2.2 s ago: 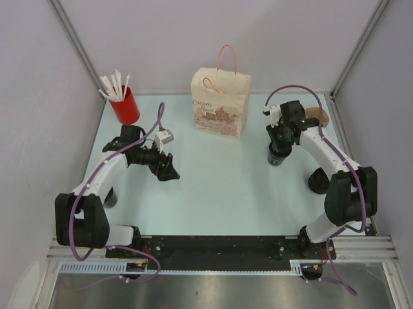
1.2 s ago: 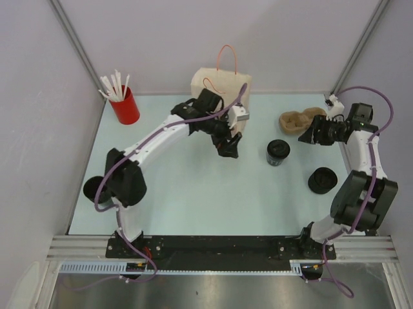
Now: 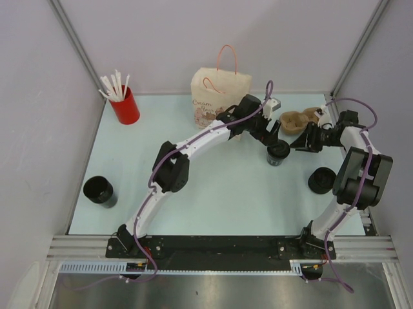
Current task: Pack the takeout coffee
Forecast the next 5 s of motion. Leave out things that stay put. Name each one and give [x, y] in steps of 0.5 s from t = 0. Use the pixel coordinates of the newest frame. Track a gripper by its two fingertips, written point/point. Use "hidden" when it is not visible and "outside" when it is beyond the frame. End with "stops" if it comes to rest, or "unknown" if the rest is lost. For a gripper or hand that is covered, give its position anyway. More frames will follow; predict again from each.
robot's left gripper: [265, 132]/[279, 143] [266, 135]/[279, 146] [266, 136]/[279, 146] [272, 139]/[280, 146] [271, 141]/[277, 147] stops
robot's right gripper: [290, 146]/[296, 148] [291, 146]/[296, 148] [288, 148]/[293, 149] [289, 147]/[292, 149] [286, 147]/[290, 148] [286, 145]/[290, 147] [281, 144]/[285, 146] [282, 142]/[285, 145] stops

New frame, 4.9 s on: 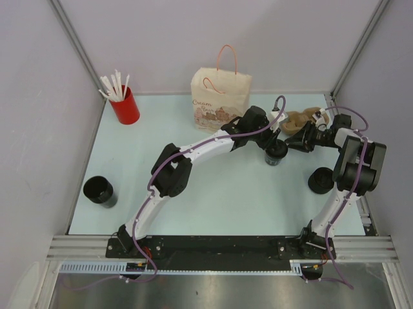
robot's left gripper: [274, 143]/[276, 146] [273, 143]/[276, 146] [272, 143]/[275, 146] [272, 143]/[274, 146] [271, 141]/[275, 145] [268, 138]/[276, 147] [262, 130]/[275, 144] [232, 100]/[248, 120] [140, 134]/[161, 145] [131, 152]/[151, 159] [135, 154]/[154, 161]
robot's right gripper: [285, 141]/[287, 145] [284, 142]/[287, 145] [283, 143]/[287, 145] [283, 141]/[290, 144] [290, 129]/[297, 132] [289, 130]/[296, 133] [289, 130]/[296, 133] [288, 128]/[299, 129] [258, 90]/[274, 76] [221, 101]/[232, 82] [222, 103]/[229, 92]

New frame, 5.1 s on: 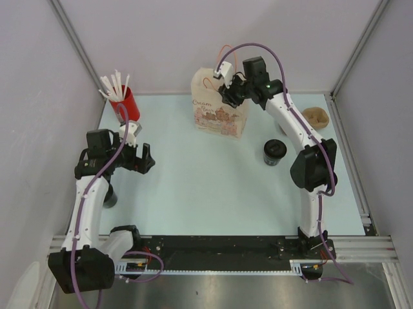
paper bag with orange handles: [221, 102] [220, 104] [219, 133] [215, 153] [215, 162] stops
robot's right gripper: [223, 101]/[227, 94] [222, 107]/[222, 106] [222, 126]/[222, 125] [221, 151]/[221, 150] [227, 160]/[227, 141] [260, 144]/[272, 119] [262, 144]/[278, 132] [266, 145]/[282, 134] [268, 149]/[284, 139] [268, 152]/[282, 143] [270, 152]/[281, 144]

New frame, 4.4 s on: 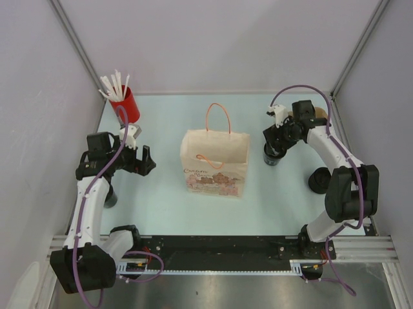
black lidded coffee cup: [275, 153] [274, 153] [274, 153] [274, 152] [274, 139] [261, 120] [237, 127] [226, 140] [225, 148] [224, 155] [223, 160]
robot's right gripper: [268, 152]/[283, 142] [270, 152]/[281, 144] [269, 152]/[281, 144] [269, 152]/[281, 144] [272, 144]/[284, 135] [271, 111]/[285, 99] [243, 131]/[250, 115] [227, 145]/[231, 129] [227, 153]/[230, 137] [228, 159]/[228, 143] [225, 161]/[224, 146]

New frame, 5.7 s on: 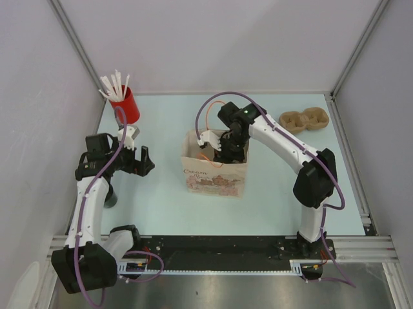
black lidded coffee cup: [223, 167] [223, 170] [222, 172] [223, 172] [225, 172] [227, 173] [230, 174] stops
paper bag with orange handles: [215, 163] [216, 164] [215, 163] [215, 163] [216, 163] [219, 164] [221, 165] stops
robot's left gripper: [135, 158]/[154, 165] [135, 158]/[154, 165] [135, 158]/[154, 165] [135, 158]/[154, 165] [135, 158]/[154, 165] [135, 158]/[154, 165] [135, 158]/[154, 165] [135, 158]/[154, 165] [135, 158]/[153, 165] [125, 138]/[146, 145] [112, 100]/[134, 101]
robot's right gripper: [230, 177]/[229, 164] [230, 180]/[230, 166] [228, 178]/[229, 164] [229, 178]/[230, 164] [229, 178]/[229, 164] [233, 182]/[233, 164] [231, 174]/[231, 154] [231, 157]/[234, 131] [263, 134]/[282, 110] [273, 139]/[293, 124] [277, 138]/[297, 127]

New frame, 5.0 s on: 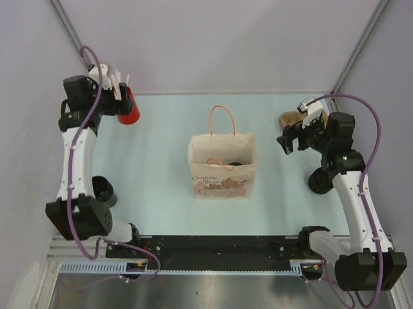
robot's left gripper: [110, 101]/[133, 103] [114, 87]/[135, 87] [102, 85]/[124, 83] [103, 93]/[123, 88] [96, 97]/[115, 90] [92, 98]/[109, 88] [94, 98]/[109, 88] [97, 98]/[109, 90] [101, 96]/[105, 93] [103, 94]/[103, 94] [98, 87]/[101, 85]
robot's right gripper: [278, 138]/[298, 127] [273, 140]/[292, 128] [270, 141]/[289, 129] [265, 143]/[284, 129] stops

